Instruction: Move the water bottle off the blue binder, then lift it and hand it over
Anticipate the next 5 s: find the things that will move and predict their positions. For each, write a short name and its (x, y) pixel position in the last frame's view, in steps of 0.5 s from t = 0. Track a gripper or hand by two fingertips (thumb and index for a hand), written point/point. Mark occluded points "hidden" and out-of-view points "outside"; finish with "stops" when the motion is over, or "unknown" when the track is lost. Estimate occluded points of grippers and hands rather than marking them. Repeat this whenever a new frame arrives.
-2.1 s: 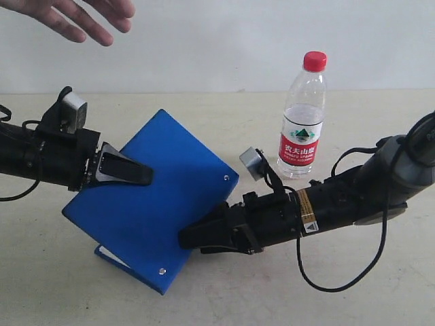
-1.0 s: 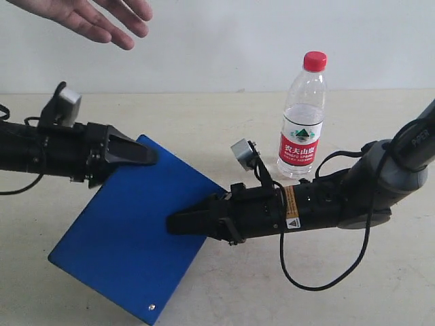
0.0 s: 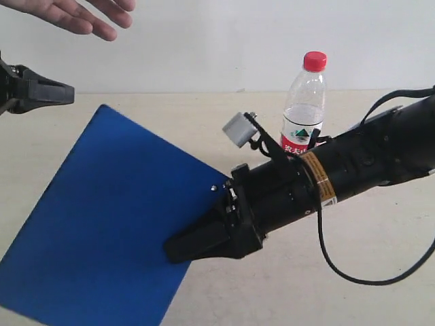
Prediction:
blue binder: (107, 240) (72, 179) (54, 62) (57, 33) hidden (60, 0) (101, 0) hidden hidden (125, 0) (110, 0)
human hand: (97, 0)/(132, 7) outside outside outside outside (68, 0)/(107, 23) (96, 0)/(130, 12) (95, 0)/(124, 3) (85, 0)/(106, 3) (119, 0)/(126, 8) outside
robot's left gripper: (71, 96)/(72, 96) (46, 124)/(49, 124) (46, 123)/(49, 123) (46, 123)/(49, 123) (19, 83)/(22, 83) outside stops
robot's right gripper: (166, 253)/(174, 236) (102, 138)/(127, 111) (92, 86)/(121, 64) (105, 69)/(120, 59) outside (427, 141)/(427, 141) outside outside outside outside outside

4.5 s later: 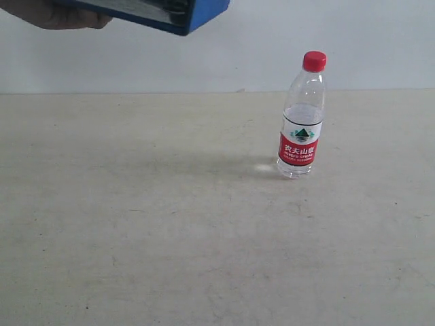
blue binder: (126, 0) (111, 0) (122, 0) (159, 8) (144, 33) (121, 0) (105, 0) (103, 9) (108, 33) (123, 70) (127, 85)
human hand: (119, 0)/(126, 8) outside outside outside (169, 0)/(146, 31) outside outside outside outside (157, 8)/(130, 44) (154, 20)/(127, 54)

